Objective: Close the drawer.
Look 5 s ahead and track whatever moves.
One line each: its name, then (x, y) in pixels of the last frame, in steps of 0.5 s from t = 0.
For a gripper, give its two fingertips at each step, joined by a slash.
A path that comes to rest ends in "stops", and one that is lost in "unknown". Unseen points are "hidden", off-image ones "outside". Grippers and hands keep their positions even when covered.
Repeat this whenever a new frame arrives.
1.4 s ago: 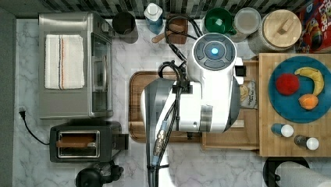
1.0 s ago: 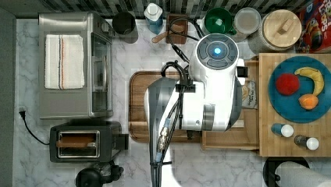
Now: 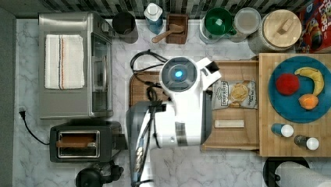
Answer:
wooden drawer with black handle: (231, 104) (231, 104) (231, 104) (231, 104) (232, 104) (233, 104) (239, 104) (251, 104) (269, 104) (282, 104) (284, 104)
bag of potato chips: (234, 95) (234, 95) (234, 95) (235, 95) (235, 95) (236, 95) (242, 95) (254, 95) hidden hidden hidden
small pale wooden block: (229, 124) (229, 124) (229, 124) (230, 124) (230, 124) (231, 124) (237, 124) (249, 124) hidden hidden hidden
gripper: (203, 97)/(179, 93) (179, 94)/(171, 95) (177, 90)/(173, 90) (186, 98)/(182, 99) (190, 106)/(186, 106) (187, 103)/(183, 104) (195, 99)/(191, 100) (208, 99)/(205, 100) (230, 100)/(226, 101) (246, 100)/(242, 101) (245, 98)/(241, 99)

